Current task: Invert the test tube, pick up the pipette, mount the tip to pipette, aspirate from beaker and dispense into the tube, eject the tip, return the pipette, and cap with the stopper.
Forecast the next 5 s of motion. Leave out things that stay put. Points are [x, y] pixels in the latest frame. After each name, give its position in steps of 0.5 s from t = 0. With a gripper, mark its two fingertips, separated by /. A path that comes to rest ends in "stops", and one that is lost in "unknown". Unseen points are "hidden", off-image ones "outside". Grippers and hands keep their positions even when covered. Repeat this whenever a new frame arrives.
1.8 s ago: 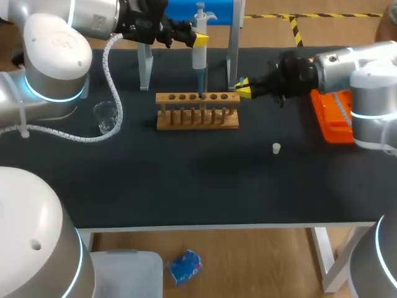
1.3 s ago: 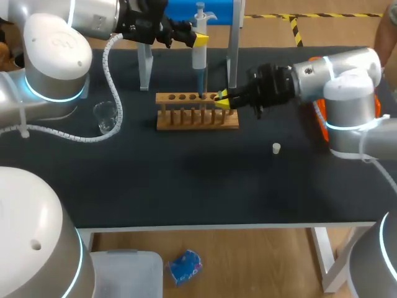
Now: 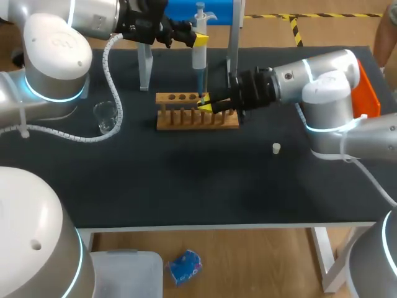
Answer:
robot's right gripper: [196, 109]/[195, 107] [196, 107]/[196, 105] [195, 109]/[195, 107] [194, 107]/[194, 105] [194, 107]/[193, 105] [194, 106]/[194, 104] [194, 107]/[194, 106] [194, 107]/[194, 106] [194, 107]/[194, 105] [195, 104]/[194, 103] [195, 102]/[194, 96]

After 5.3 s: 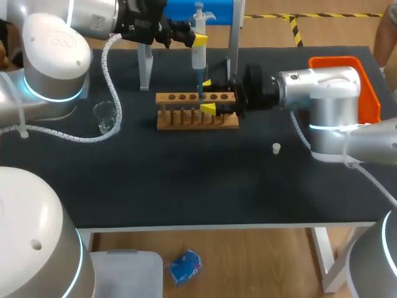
white and blue pipette: [199, 45] [199, 45] [199, 45] [198, 43] [153, 45] [117, 39] [99, 43] [95, 51] stops
translucent blue pipette tip: [201, 103] [201, 103] [201, 103] [200, 102] [159, 98] [125, 94] [108, 98] [105, 104] stops
robot's left gripper: [203, 33]/[206, 38] [204, 33]/[207, 38] [204, 33]/[207, 38] [202, 32]/[205, 37] [156, 31]/[159, 37] [119, 26]/[121, 31] [97, 29]/[100, 33] [96, 36]/[100, 41] stops
robot's right gripper: [198, 107]/[195, 91] [213, 122]/[209, 97] [222, 128]/[218, 103] [222, 128]/[218, 103] [222, 128]/[218, 103] [222, 128]/[218, 103] [222, 128]/[218, 103] [222, 128]/[218, 103] [207, 127]/[204, 102] [175, 131]/[176, 108] [147, 131]/[151, 108]

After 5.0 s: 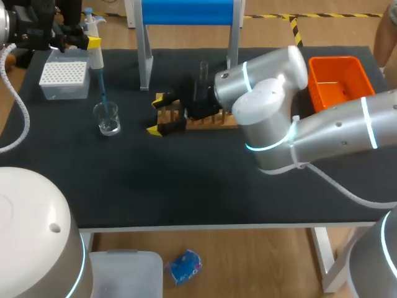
white and blue pipette: [95, 50] [95, 50] [95, 50] [95, 50] [93, 52] [93, 56] [93, 61] [93, 65] [93, 70] stops
translucent blue pipette tip: [105, 104] [105, 104] [105, 104] [105, 104] [104, 106] [105, 108] [106, 111] [108, 114] [107, 116] stops
robot's left gripper: [96, 35]/[100, 40] [96, 35]/[100, 40] [96, 35]/[100, 40] [96, 35]/[100, 40] [94, 37]/[98, 42] [90, 41]/[93, 46] [92, 45]/[95, 50] [94, 51]/[97, 56] [94, 55]/[97, 60] stops
robot's right gripper: [147, 131]/[151, 108] [134, 137]/[139, 115] stops

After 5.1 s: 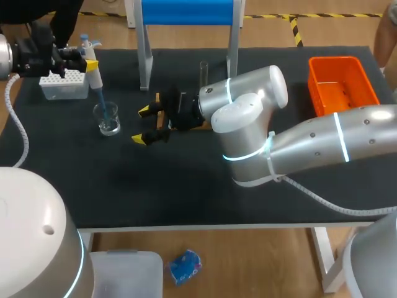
robot's right gripper: [132, 139]/[137, 117] [132, 139]/[137, 117] [131, 139]/[137, 117] [125, 110]/[132, 84] [127, 55]/[133, 25] [100, 38]/[100, 9] [100, 40]/[98, 15] [80, 25]/[80, 18] [77, 28]/[77, 28] [74, 30]/[74, 30] [75, 32]/[75, 32]

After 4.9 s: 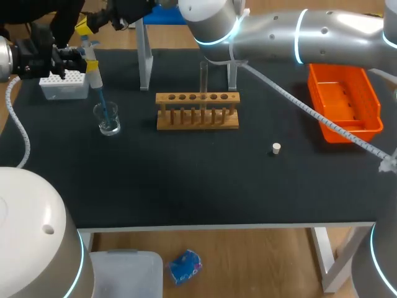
robot's right gripper: [75, 32]/[75, 32] [76, 33]/[76, 33] [78, 37]/[78, 37] [80, 43]/[80, 43] [77, 33]/[77, 26] [107, 27]/[106, 2] [187, 43]/[187, 18] [251, 80]/[253, 52] [251, 92]/[252, 65] [230, 87]/[232, 62] [228, 86]/[230, 61]

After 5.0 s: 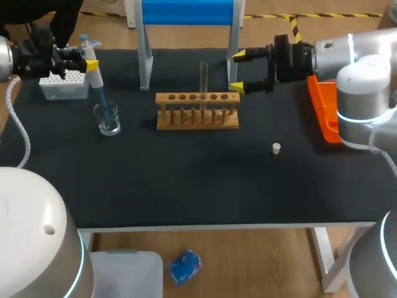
white and blue pipette: [93, 72] [93, 72] [93, 72] [93, 70] [92, 59] [88, 47] [87, 46] [107, 32] [146, 8] [166, 2] [171, 1]
translucent blue pipette tip: [107, 118] [107, 118] [107, 118] [107, 116] [105, 108] [101, 98] [99, 97] [118, 85] [149, 60] [166, 49] [171, 42]
robot's left gripper: [94, 57]/[97, 62] [94, 57]/[97, 62] [94, 57]/[97, 62] [93, 56]/[97, 61] [93, 42]/[97, 47] [89, 29]/[93, 34] [88, 29]/[93, 35] [105, 13]/[109, 19] outside outside outside

